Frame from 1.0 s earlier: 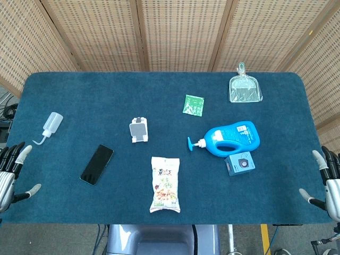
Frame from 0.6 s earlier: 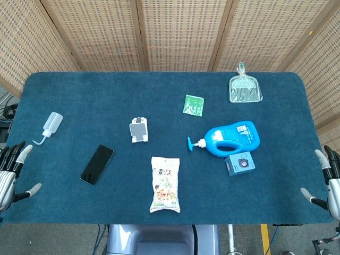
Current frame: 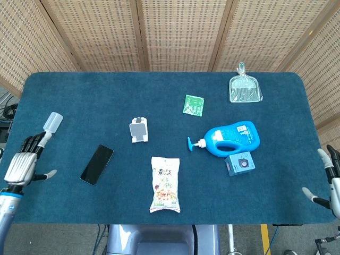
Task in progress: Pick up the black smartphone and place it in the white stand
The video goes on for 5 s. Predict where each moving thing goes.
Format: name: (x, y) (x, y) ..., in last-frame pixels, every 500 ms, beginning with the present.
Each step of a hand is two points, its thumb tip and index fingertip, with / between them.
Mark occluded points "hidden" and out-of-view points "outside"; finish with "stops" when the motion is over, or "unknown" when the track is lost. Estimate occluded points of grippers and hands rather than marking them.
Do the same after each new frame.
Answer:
left robot hand: (56, 171)/(50, 133) (74, 166)/(70, 132) (78, 171)/(75, 138) (85, 175)/(85, 143) (101, 184)/(106, 151) (98, 177)/(112, 152) (99, 166)/(116, 159) (98, 166)/(119, 164) (96, 166)/(120, 165) (94, 167)/(121, 166) (93, 166)/(118, 164)
right robot hand: (303, 189)/(319, 150) (305, 188)/(322, 148) (307, 187)/(324, 148) (308, 187)/(326, 148) (309, 186)/(328, 147) (309, 185)/(327, 146) (309, 183)/(326, 145) (311, 181)/(329, 143) (312, 179)/(331, 141) stops

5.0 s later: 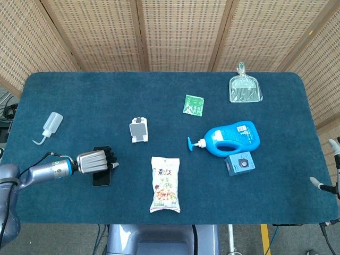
black smartphone: (102, 166) (105, 155) (118, 128) (127, 119) (132, 120) (135, 121) (135, 123) stops
left robot hand: (93, 166)/(118, 165) (95, 156)/(116, 155) (107, 129)/(130, 130) (114, 120)/(139, 121) (119, 121)/(145, 122) (123, 122)/(148, 123) (124, 124)/(150, 125) (124, 126)/(150, 127) (124, 126)/(158, 127) (128, 133)/(159, 127) (85, 146)/(93, 115)
right robot hand: (311, 178)/(330, 140) (310, 178)/(328, 140) (312, 178)/(332, 140) (313, 179)/(334, 140) (314, 179)/(335, 141) (316, 179)/(337, 141) (317, 179)/(339, 142) (318, 180)/(339, 142) (318, 180)/(339, 142) (316, 181)/(336, 143) (315, 183)/(335, 144)

